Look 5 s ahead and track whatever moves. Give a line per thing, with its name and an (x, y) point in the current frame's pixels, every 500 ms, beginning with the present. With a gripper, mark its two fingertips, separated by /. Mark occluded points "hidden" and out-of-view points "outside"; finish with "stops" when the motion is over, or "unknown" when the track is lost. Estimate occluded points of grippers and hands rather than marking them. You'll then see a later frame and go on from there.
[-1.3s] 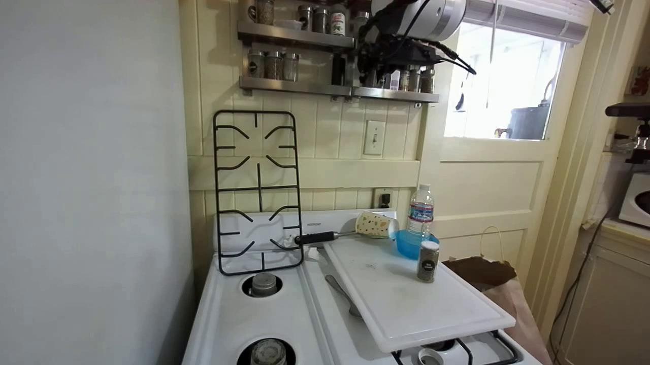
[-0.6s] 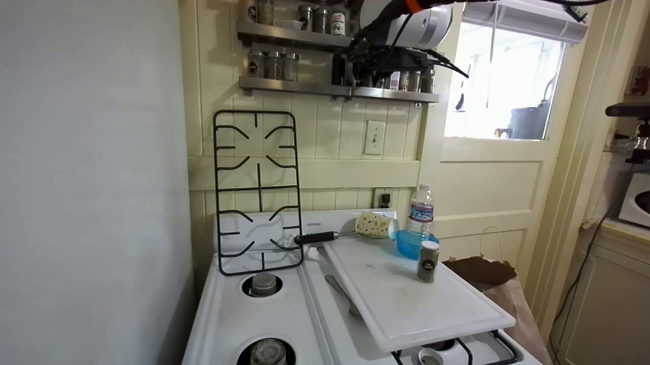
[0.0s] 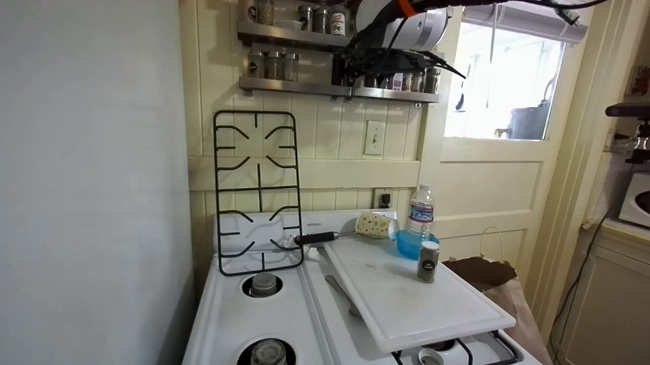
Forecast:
gripper: (376, 88)/(351, 90) (377, 84)/(352, 86) (378, 82)/(353, 83) (384, 80)/(358, 81) (387, 81)/(361, 81) (398, 81)/(371, 80) (407, 80)/(380, 75) (438, 78)/(410, 74) (482, 81)/(456, 88) (486, 83)/(461, 92) (476, 87)/(449, 90)

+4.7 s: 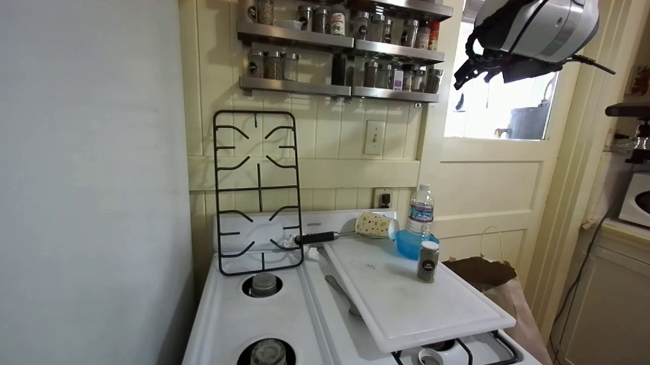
gripper: (483, 82)/(457, 89) (471, 89)/(445, 91) (453, 85)/(437, 84) (442, 79)/(441, 79) (442, 79)/(442, 78) (437, 87)/(437, 87) (444, 93)/(444, 93) (442, 87)/(442, 87) stops

